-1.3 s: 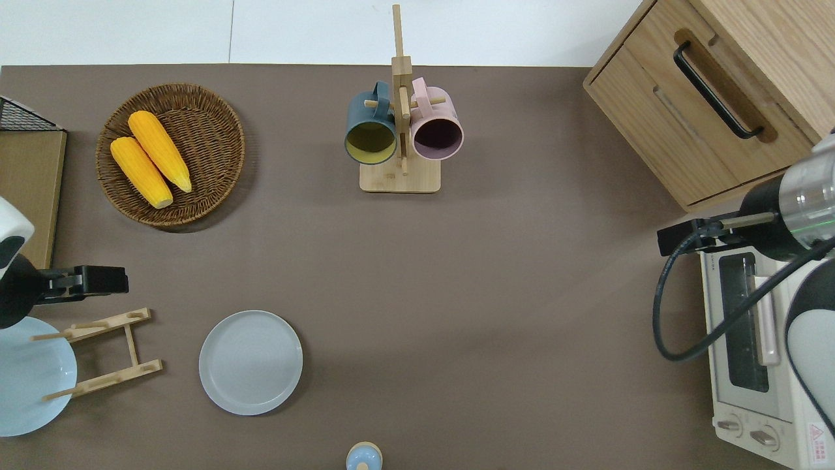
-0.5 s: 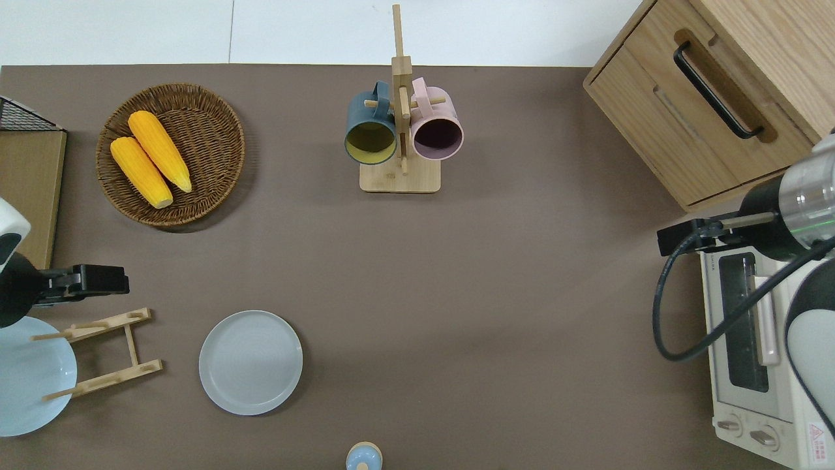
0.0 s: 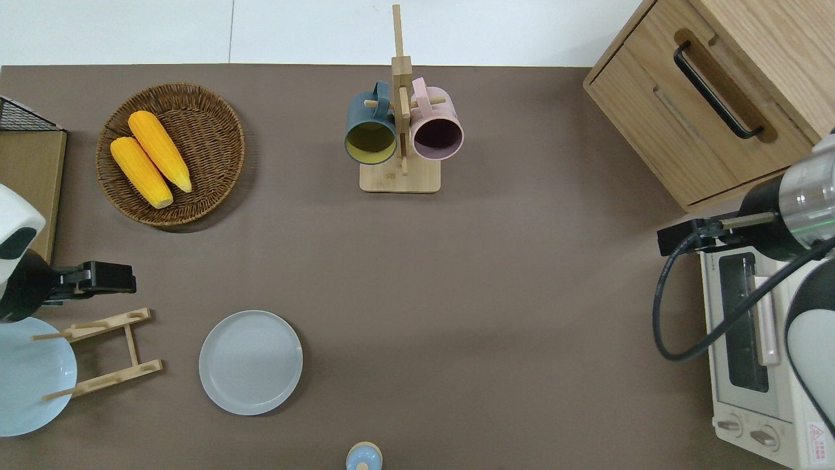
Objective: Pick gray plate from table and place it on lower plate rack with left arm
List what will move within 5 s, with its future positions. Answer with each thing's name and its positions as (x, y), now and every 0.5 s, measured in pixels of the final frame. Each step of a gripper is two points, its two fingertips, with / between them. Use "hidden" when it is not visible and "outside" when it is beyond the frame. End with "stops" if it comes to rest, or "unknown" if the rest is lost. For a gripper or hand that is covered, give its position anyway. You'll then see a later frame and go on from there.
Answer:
gray plate: (250, 363) (250, 363) (250, 363) (250, 363) (250, 363) (250, 363) (250, 363) (250, 363) (248, 355) (245, 344) (209, 348)
robot's left gripper: (132, 287)/(64, 300) (149, 294)/(85, 307) (175, 313)/(117, 324) (192, 344)/(138, 354) (209, 356)/(158, 366) (222, 364)/(175, 375) (220, 367)/(189, 376) (209, 371)/(204, 372) (207, 371)/(206, 371) (197, 355)/(197, 356) (175, 350)/(175, 350)

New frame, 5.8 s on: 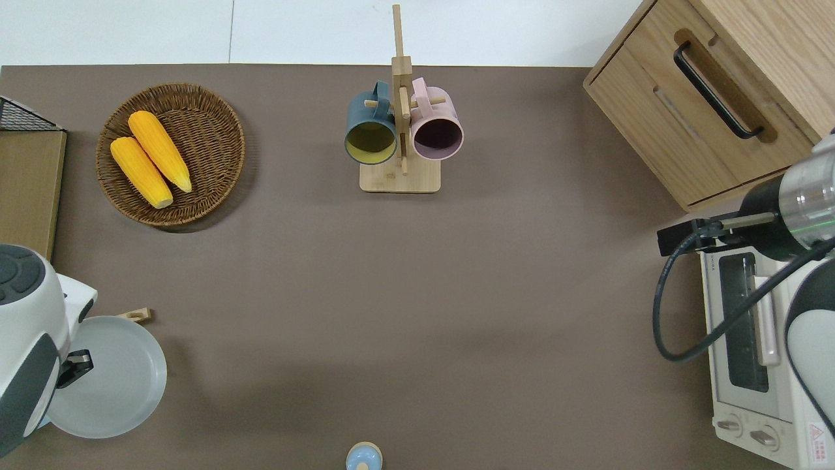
gray plate: (106, 377) (90, 377) (77, 369) hidden hidden hidden hidden (94, 352) stops
robot's left gripper: (44, 398)/(43, 398) (21, 395)/(20, 395) (12, 387)/(11, 387) (20, 379)/(20, 379) (20, 373)/(19, 373) (14, 372)/(13, 373) (47, 362)/(46, 363) (60, 359)/(55, 361) (99, 348)/(46, 364) (129, 326)/(60, 351) (141, 308)/(70, 340)

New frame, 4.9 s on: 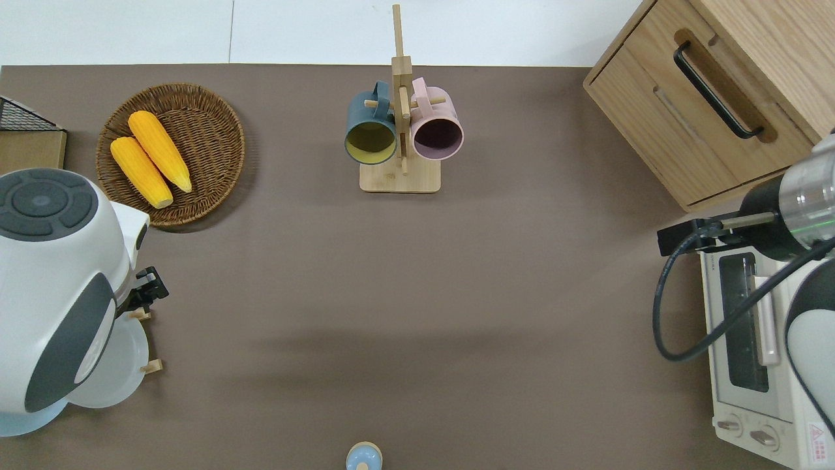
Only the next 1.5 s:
robot's left gripper: (142, 310)/(71, 341) (131, 312)/(51, 336) (123, 319)/(44, 333) (95, 326)/(16, 336)

